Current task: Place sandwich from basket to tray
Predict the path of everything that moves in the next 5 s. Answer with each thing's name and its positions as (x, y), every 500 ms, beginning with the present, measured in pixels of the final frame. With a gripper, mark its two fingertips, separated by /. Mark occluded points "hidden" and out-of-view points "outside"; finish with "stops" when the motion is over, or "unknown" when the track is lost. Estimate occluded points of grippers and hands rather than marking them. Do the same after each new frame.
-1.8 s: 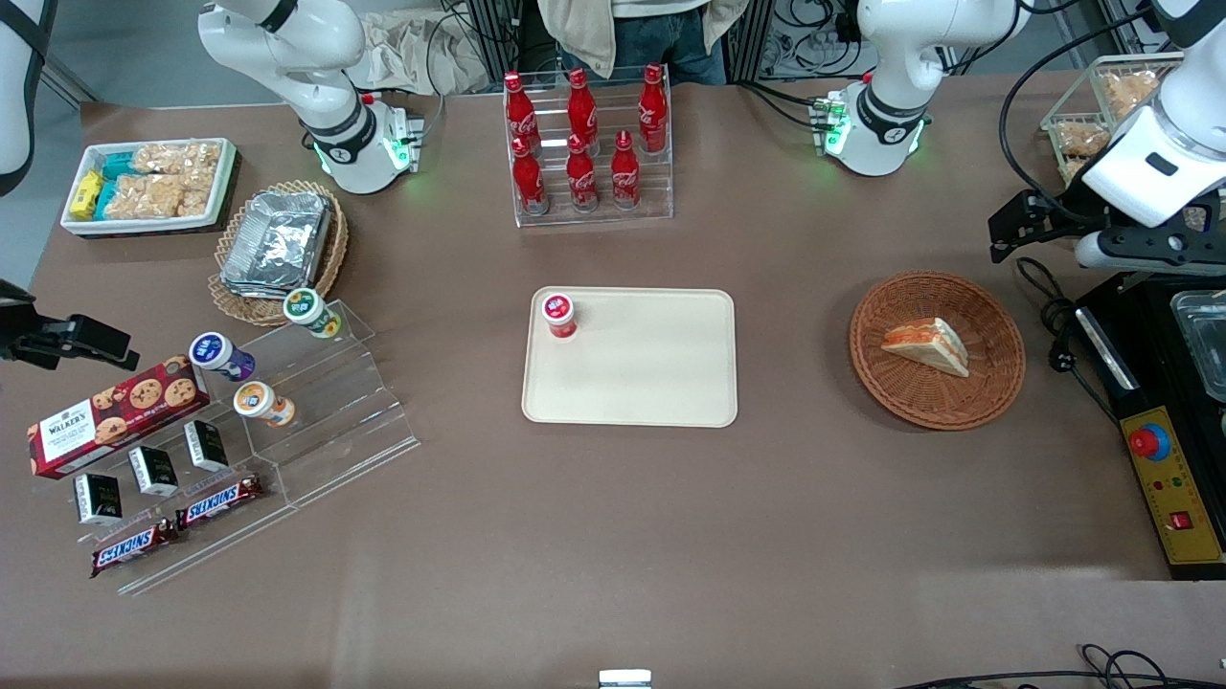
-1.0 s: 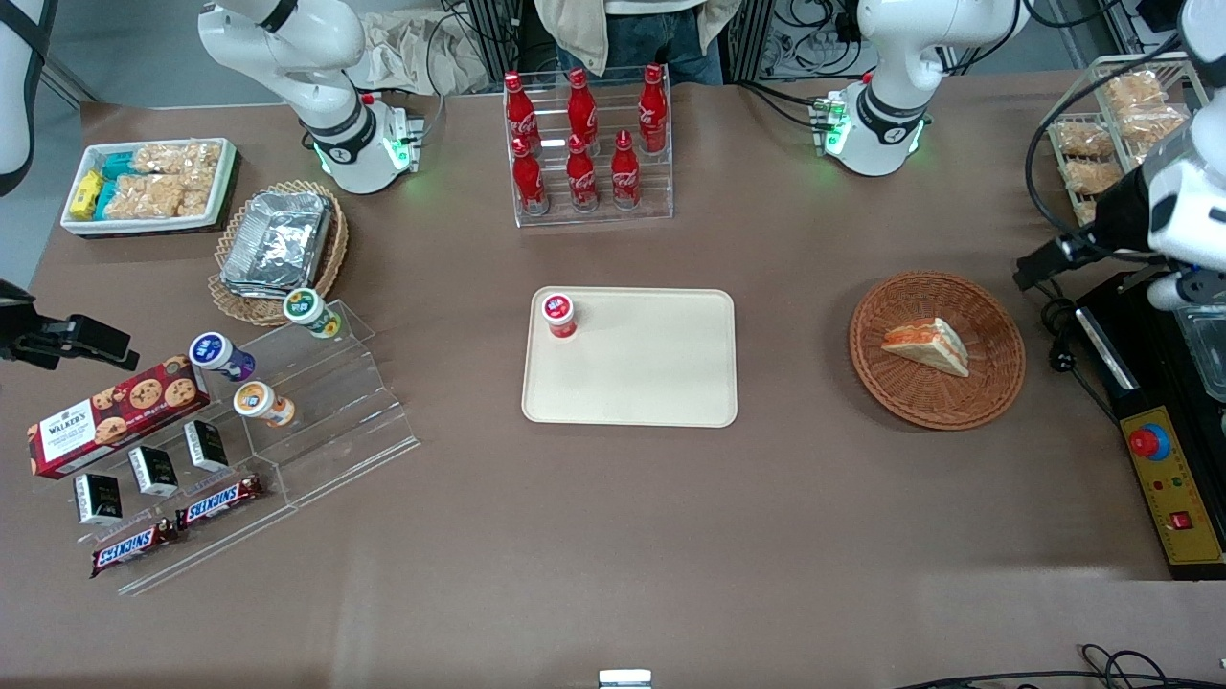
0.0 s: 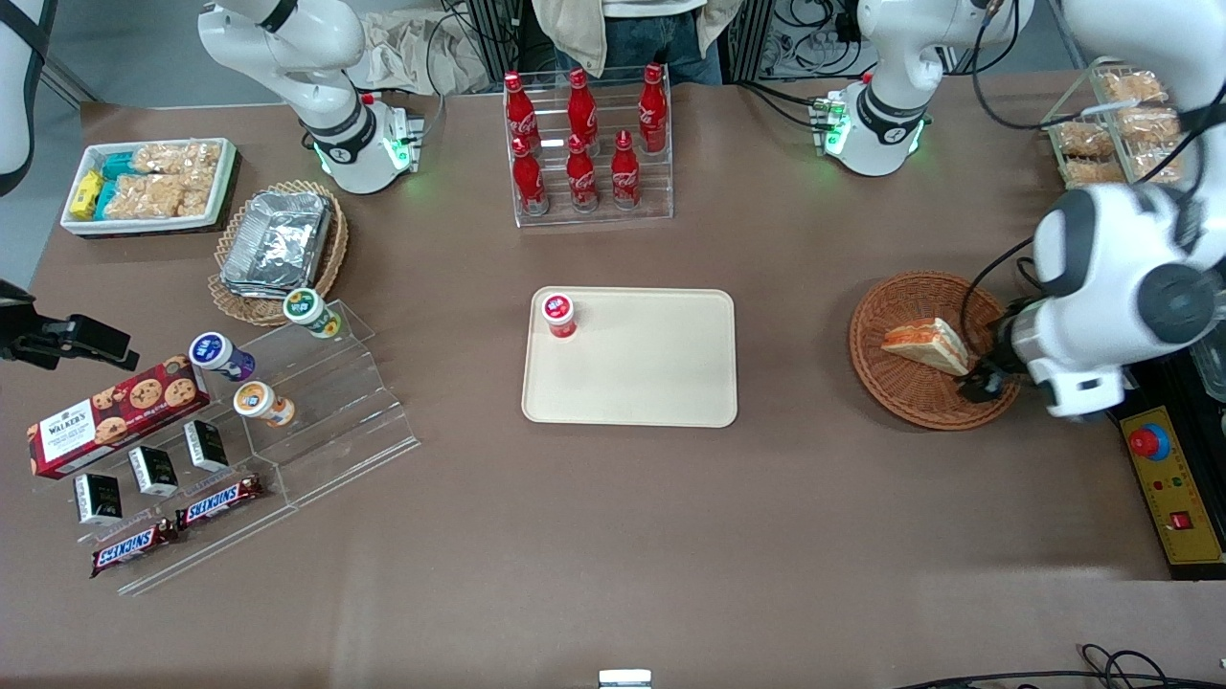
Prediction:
gripper: (964, 382)/(992, 331) (921, 383)/(945, 338) (916, 374)/(939, 330) (941, 380)/(967, 331) (987, 351)/(1016, 294) (970, 341)/(997, 289) (948, 359)/(970, 311) (926, 374)/(946, 328) (918, 368)/(938, 324) (929, 373)/(948, 327) (974, 343)/(997, 291)

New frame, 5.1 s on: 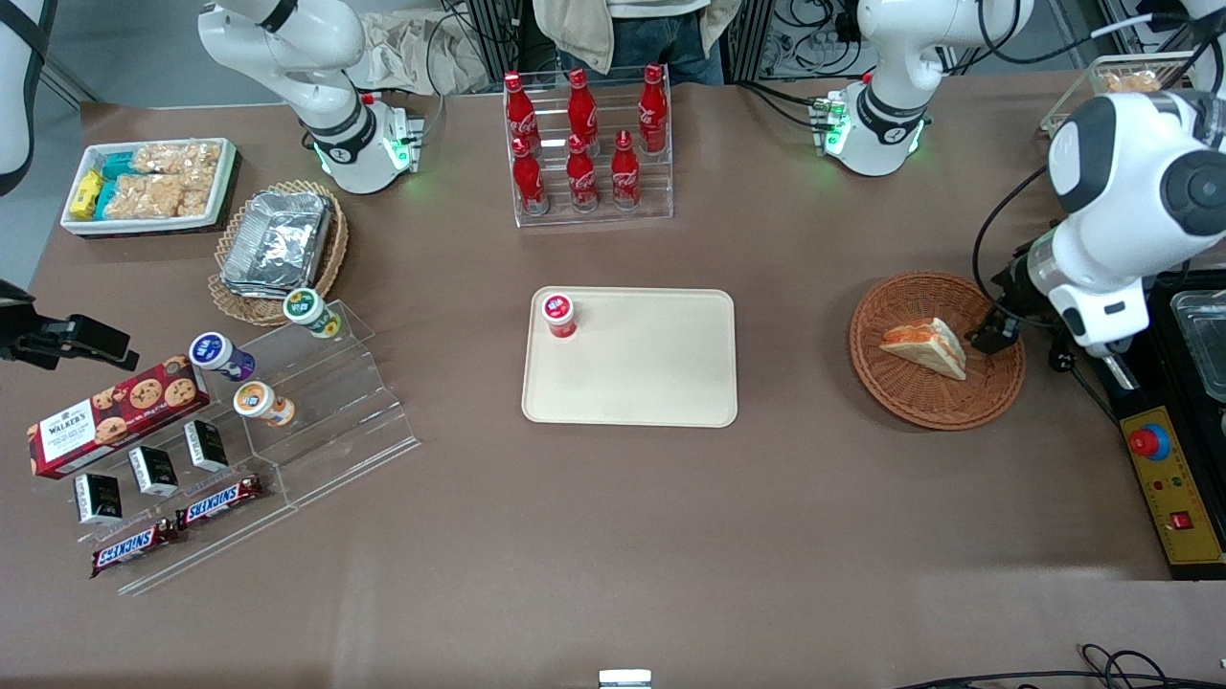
wrapped triangular sandwich: (927, 346) (927, 346) (927, 346) (927, 346) (930, 346) (944, 346) (912, 330) (794, 333) (717, 349) (702, 356) (708, 358)
gripper: (976, 340)/(999, 287) (974, 325)/(995, 274) (967, 326)/(986, 276) (932, 362)/(950, 317) (914, 360)/(929, 327) (923, 356)/(932, 339) (924, 315)/(938, 305) (765, 294)/(781, 292) (694, 325)/(708, 326) (693, 323)/(707, 323) (703, 324)/(716, 325)

